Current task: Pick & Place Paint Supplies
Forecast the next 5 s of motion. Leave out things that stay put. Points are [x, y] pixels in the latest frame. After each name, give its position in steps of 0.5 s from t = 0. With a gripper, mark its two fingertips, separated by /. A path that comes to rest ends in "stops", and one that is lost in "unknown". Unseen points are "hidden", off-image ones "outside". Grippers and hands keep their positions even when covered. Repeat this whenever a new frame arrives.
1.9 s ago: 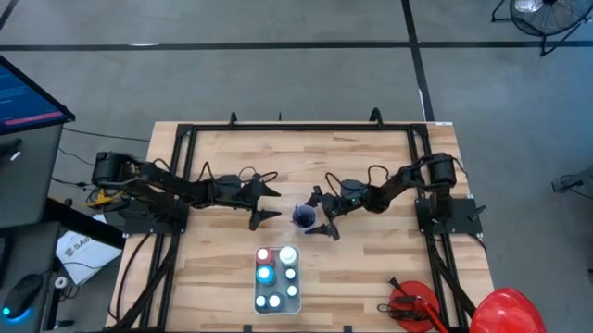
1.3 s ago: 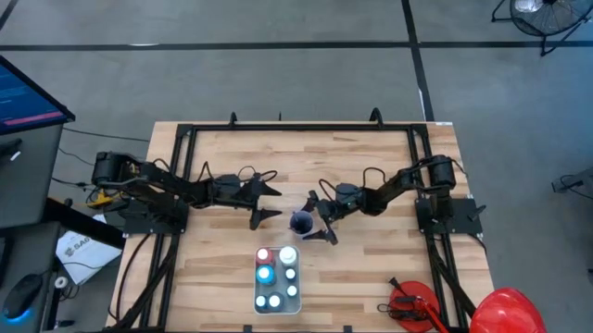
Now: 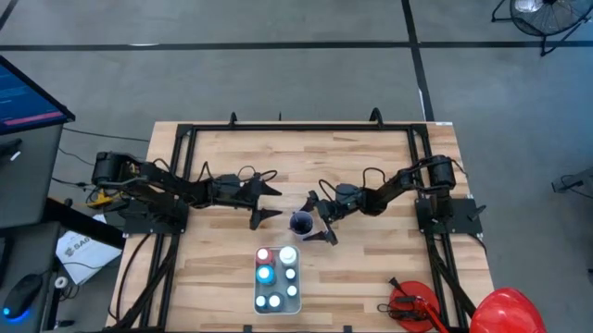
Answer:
robot's left gripper: [282, 195]/[282, 212] [282, 195]/[282, 212] [281, 196]/[281, 213] [279, 198]/[279, 214] [274, 194]/[273, 212] [264, 193]/[263, 211] stops
robot's right gripper: [302, 239]/[294, 217] [301, 236]/[293, 214] [302, 231]/[295, 210] [322, 222]/[316, 200] [339, 204]/[336, 184] [357, 211]/[348, 188] [378, 223]/[361, 198] [359, 206]/[356, 199] [364, 206]/[364, 206] [369, 211]/[369, 211] [372, 208]/[372, 208]

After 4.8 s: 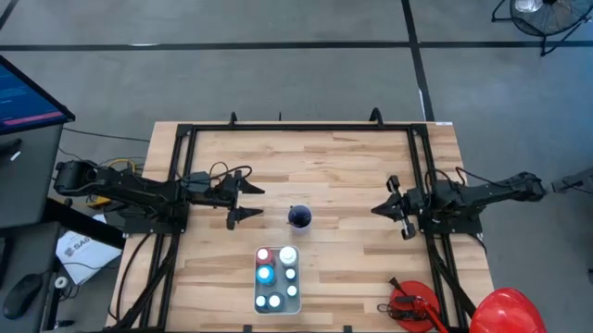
robot's left gripper: [265, 193]/[264, 211] [265, 197]/[263, 215] [265, 199]/[264, 209] [261, 200]/[261, 200] [242, 201]/[242, 201] [241, 197]/[241, 197] [232, 199]/[232, 199] stops

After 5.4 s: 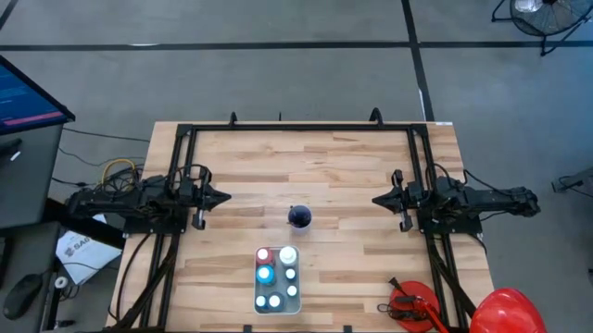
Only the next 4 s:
robot's left gripper: [232, 197]/[232, 197] [232, 197]/[232, 197] [232, 197]/[232, 197] [240, 204]/[240, 204] stops

